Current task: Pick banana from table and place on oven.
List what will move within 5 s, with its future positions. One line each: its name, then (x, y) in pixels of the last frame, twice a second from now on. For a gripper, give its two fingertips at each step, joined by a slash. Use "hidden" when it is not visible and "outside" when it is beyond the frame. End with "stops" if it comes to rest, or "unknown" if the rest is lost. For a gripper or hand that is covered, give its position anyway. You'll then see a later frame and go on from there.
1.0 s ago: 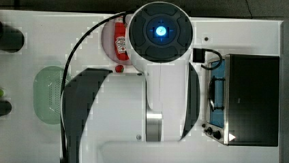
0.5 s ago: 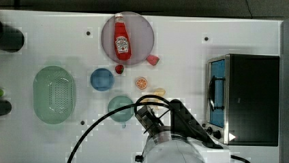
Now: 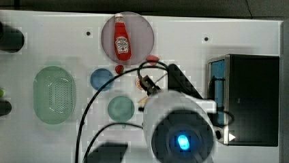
yellow peeled toy banana: (154, 99) hidden (154, 99) hidden hidden hidden hidden hidden (188, 79) hidden (265, 119)
gripper: (170, 112)/(151, 87) (160, 107)/(146, 90) (161, 103)/(149, 87) (157, 107)/(146, 92) (154, 103)/(148, 95) (155, 97)/(151, 92) (154, 96)/(149, 90) (165, 96)/(157, 85) (205, 85)/(197, 74) (256, 101)/(250, 94) (282, 129)/(271, 115)

